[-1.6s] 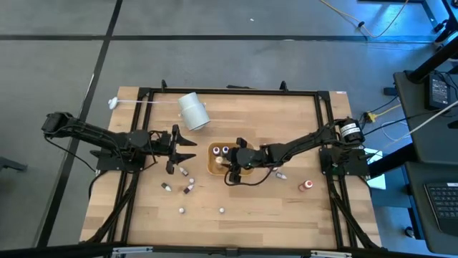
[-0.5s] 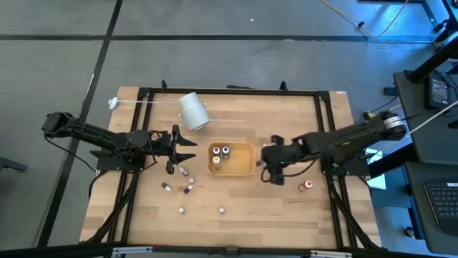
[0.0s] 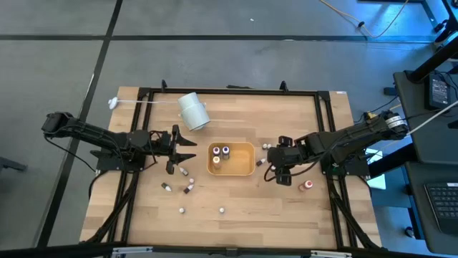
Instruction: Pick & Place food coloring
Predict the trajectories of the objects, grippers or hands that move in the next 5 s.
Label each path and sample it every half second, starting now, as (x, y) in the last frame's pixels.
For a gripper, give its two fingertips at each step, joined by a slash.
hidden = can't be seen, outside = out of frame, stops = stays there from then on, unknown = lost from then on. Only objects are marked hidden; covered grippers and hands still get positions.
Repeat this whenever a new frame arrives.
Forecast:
yellow food coloring bottle: (217, 162) (217, 162) (217, 162) (217, 162) (215, 162) (206, 161) (206, 161) (206, 161) (206, 161) (208, 161) (212, 162)
pink food coloring bottle: (274, 168) hidden hidden hidden hidden (246, 158) (242, 156) (237, 161) stops
robot's left gripper: (197, 145)/(196, 155) (197, 145)/(196, 155) (197, 145)/(196, 155) (197, 145)/(196, 155) (197, 145)/(196, 155) (197, 145)/(196, 155) (197, 145)/(196, 155) (189, 156)/(190, 163) (190, 153)/(193, 159) (197, 157)/(199, 163) (203, 162)/(205, 168)
robot's right gripper: (272, 172)/(273, 159) (274, 172)/(276, 160) (274, 172)/(275, 163) (273, 171)/(274, 165) (270, 166)/(271, 161) (254, 160)/(254, 154) (245, 160)/(245, 154) (239, 166)/(238, 160) (240, 166)/(239, 160) stops

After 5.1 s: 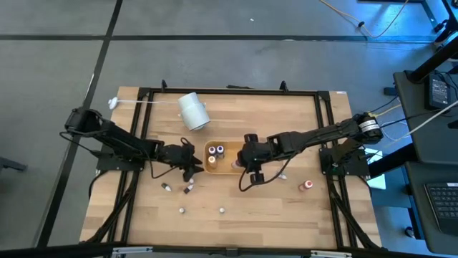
pink food coloring bottle: (237, 164) (228, 160) (224, 160) (223, 162) (223, 163) (223, 163) (223, 163) (222, 163) (219, 162) stops
robot's left gripper: (203, 165)/(205, 171) (204, 157)/(203, 164) (199, 150)/(195, 159) stops
robot's right gripper: (241, 165)/(241, 159) (232, 162)/(231, 156) (228, 162)/(228, 156) (228, 164)/(228, 158) (227, 163)/(227, 158) (227, 163)/(227, 158) (226, 163)/(226, 157) (226, 163)/(226, 157) (225, 164)/(225, 158) (224, 167)/(224, 157) (229, 167)/(228, 156)

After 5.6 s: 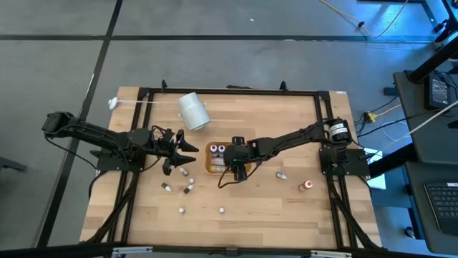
pink food coloring bottle: (219, 161) (219, 161) (220, 160) (221, 159) (222, 158) (222, 158) (222, 158) (222, 158) (226, 155) (231, 152) (236, 148)
robot's right gripper: (230, 166)/(229, 156) (230, 165)/(229, 159) (234, 159)/(234, 154) (236, 154)/(236, 154) (237, 160)/(235, 152) (239, 161)/(237, 151) (238, 163)/(236, 155) (239, 159)/(238, 154) (240, 154)/(239, 150) (243, 140)/(239, 137) (244, 142)/(239, 143)

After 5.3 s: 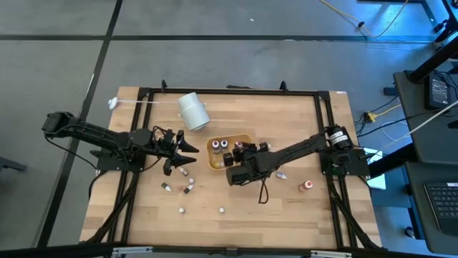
robot's right gripper: (242, 142)/(236, 144) (243, 136)/(237, 137) (243, 135)/(237, 137) (242, 135)/(233, 136) (251, 148)/(244, 143) (236, 169)/(230, 163) (237, 176)/(231, 169) (233, 165)/(230, 158) stops

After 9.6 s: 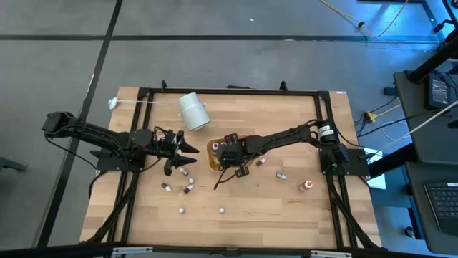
robot's right gripper: (232, 159)/(231, 156) (232, 159)/(231, 156) (232, 165)/(228, 157) (232, 164)/(228, 156) (232, 158)/(230, 154) (233, 160)/(231, 155) (237, 148)/(234, 144) (234, 146)/(229, 145) (225, 153)/(219, 154) (224, 152)/(218, 153) (223, 158)/(217, 158)

